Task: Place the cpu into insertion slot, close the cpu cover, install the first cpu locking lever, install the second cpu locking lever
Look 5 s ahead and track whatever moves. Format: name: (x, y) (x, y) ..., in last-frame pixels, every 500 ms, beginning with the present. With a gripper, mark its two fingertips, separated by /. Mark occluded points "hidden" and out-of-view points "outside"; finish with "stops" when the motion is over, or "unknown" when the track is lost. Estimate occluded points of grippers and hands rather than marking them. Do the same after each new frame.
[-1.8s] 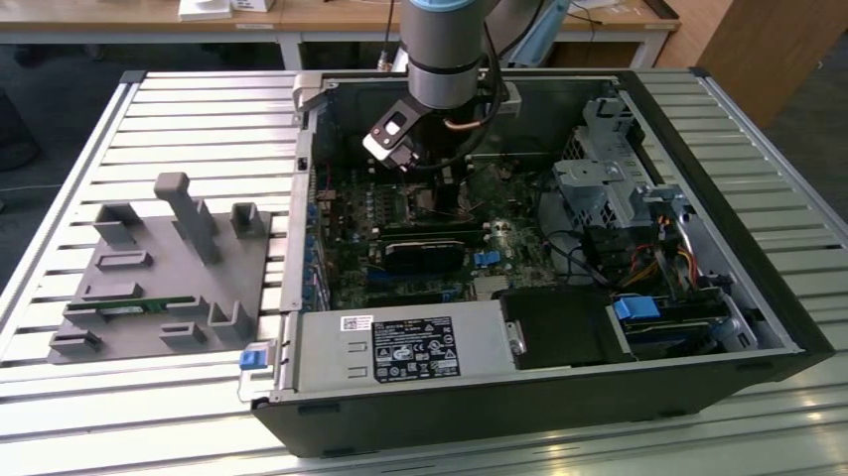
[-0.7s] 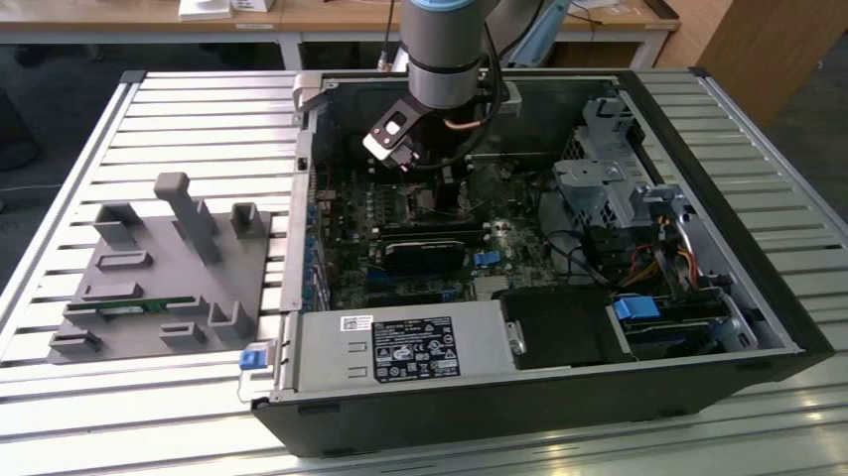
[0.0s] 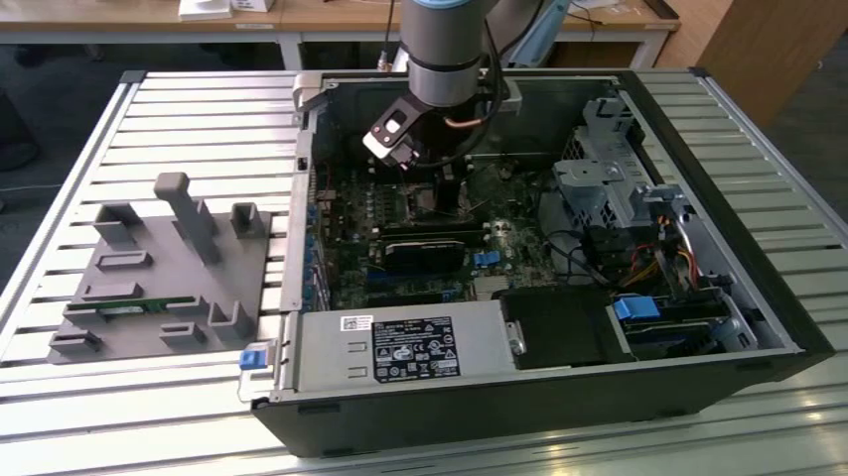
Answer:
gripper: (441, 224)/(435, 191) (441, 221)/(435, 192) (441, 215)/(437, 197) (440, 209)/(438, 200) (439, 204)/(439, 203) stops

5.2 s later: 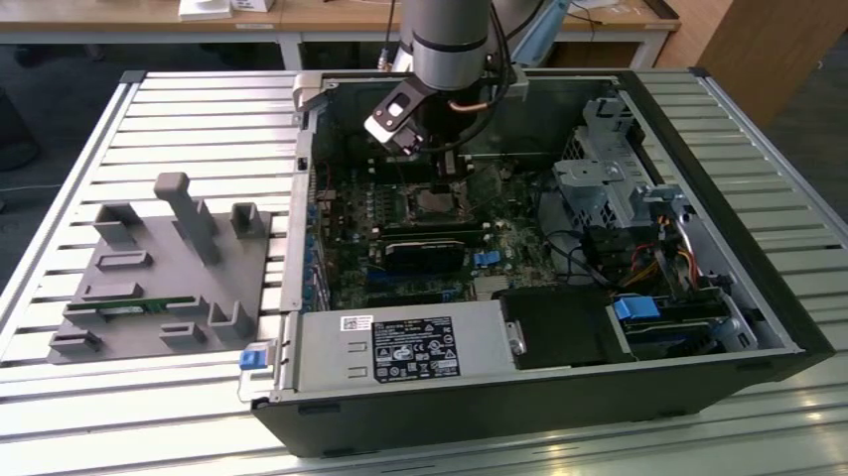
gripper: (439, 200)/(439, 200) (440, 200)/(439, 199) (440, 199)/(440, 199) (440, 197)/(440, 197) (440, 195)/(440, 195) (440, 194)/(440, 194) (440, 192)/(440, 192) (441, 190)/(441, 190) (441, 184)/(441, 184) (442, 178)/(442, 178) (442, 175)/(442, 175)

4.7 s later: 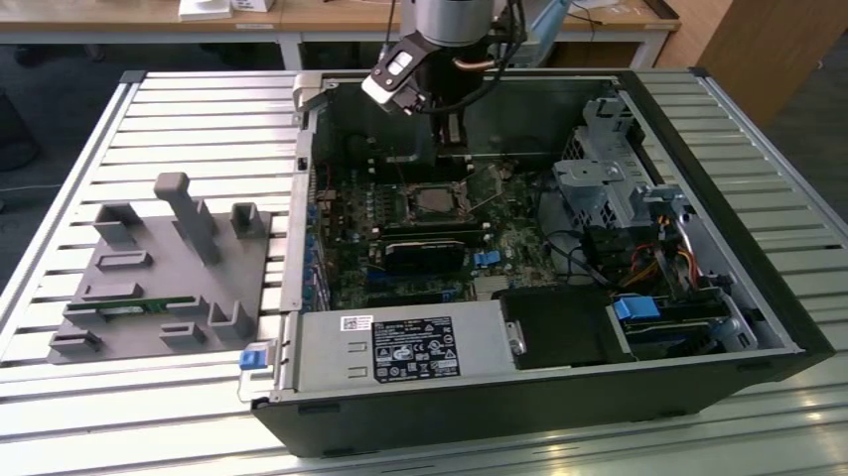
gripper: (442, 176)/(442, 175) (442, 176)/(442, 175) (443, 178)/(443, 178) (443, 180)/(443, 180) (446, 180)/(446, 180) (451, 180)/(451, 179) (452, 178)/(452, 177) (456, 177)/(456, 177) (461, 177)/(461, 176) (467, 176)/(467, 176) (474, 176)/(474, 176)

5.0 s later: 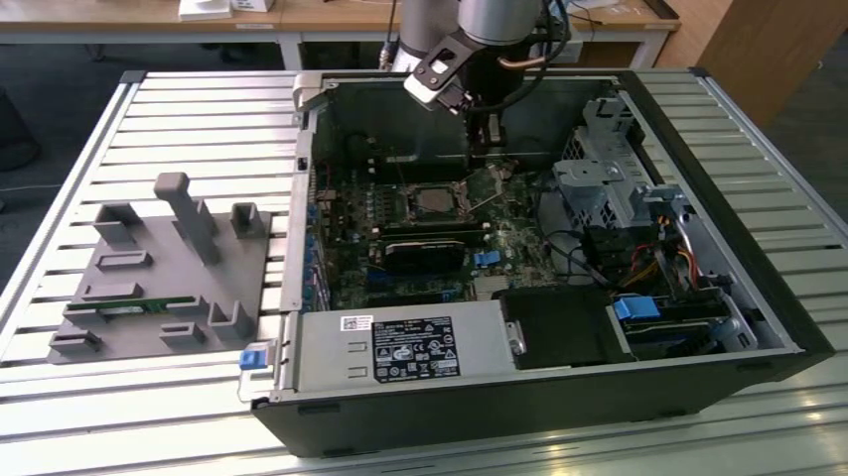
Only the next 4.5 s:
gripper: (474, 176)/(474, 176) (476, 176)/(476, 175) (477, 175)/(477, 175) (482, 175)/(482, 175) (486, 175)/(486, 175) (488, 176)/(488, 176) (491, 176)/(491, 176) (494, 176)/(494, 176) stops

